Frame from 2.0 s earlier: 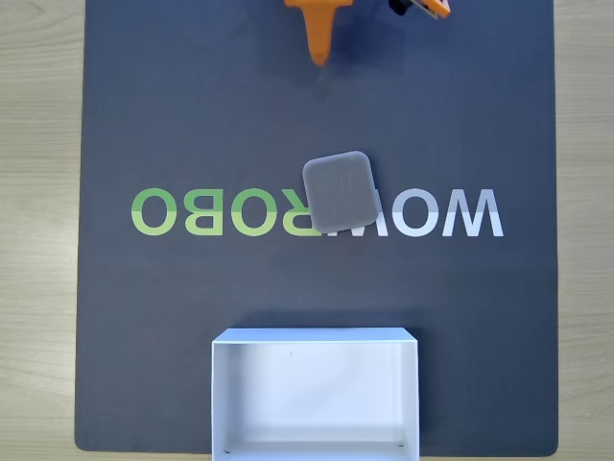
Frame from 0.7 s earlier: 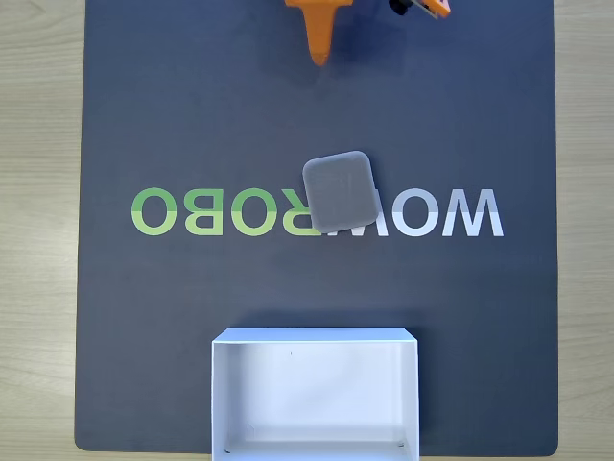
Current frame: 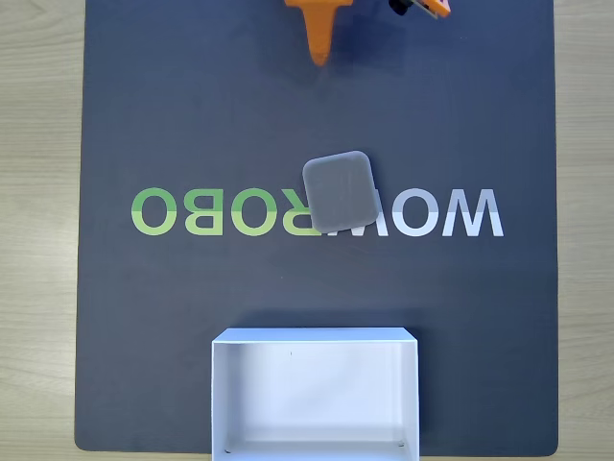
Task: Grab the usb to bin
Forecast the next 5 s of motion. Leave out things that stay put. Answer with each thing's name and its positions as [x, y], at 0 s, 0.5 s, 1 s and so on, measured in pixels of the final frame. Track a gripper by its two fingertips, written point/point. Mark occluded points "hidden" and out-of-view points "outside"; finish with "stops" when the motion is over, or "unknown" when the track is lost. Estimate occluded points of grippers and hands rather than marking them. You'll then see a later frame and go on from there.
gripper: [321, 64]/[321, 64] [321, 64]/[321, 64] [321, 64]/[321, 64] [321, 64]/[321, 64] [322, 72]/[322, 72] [331, 112]/[331, 112] [357, 150]/[376, 187] [328, 104]/[371, 191] [307, 146]/[342, 233] [335, 164]/[375, 243] [337, 164]/[371, 243]

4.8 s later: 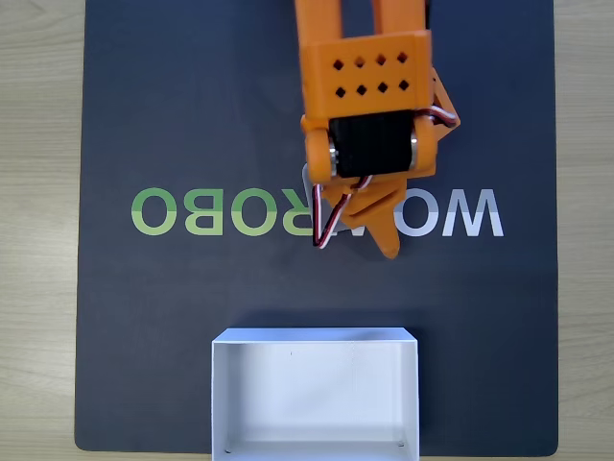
gray rounded square USB case: [340, 191] [340, 191] [338, 189] [348, 209] [284, 203] [239, 359] [268, 418] [315, 400] hidden [342, 382] [342, 382]
gripper: [339, 165]/[379, 241] [339, 163]/[367, 243] [336, 164]/[354, 214] [343, 175]/[364, 231] [311, 167]/[339, 236] [244, 309]/[250, 394] [271, 400]/outside [314, 376]/[336, 445] [321, 369]/outside [305, 361]/[326, 412] [310, 117]/[310, 118]

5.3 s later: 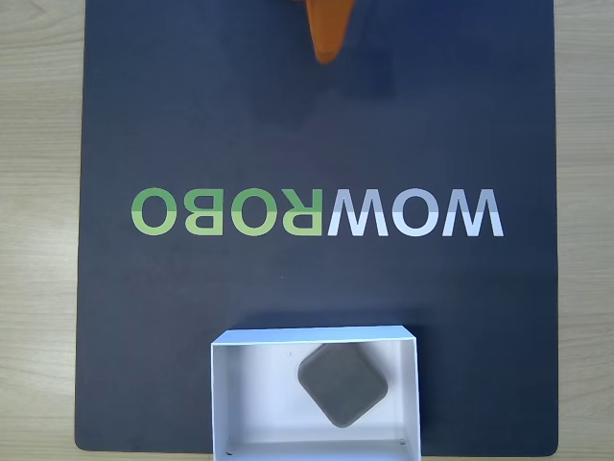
gripper: [325, 62]/[325, 62] [326, 86]/[326, 86] [304, 67]/[304, 67] [279, 63]/[278, 63] [278, 63]/[278, 63] [278, 63]/[278, 63] [305, 65]/[305, 66] stops

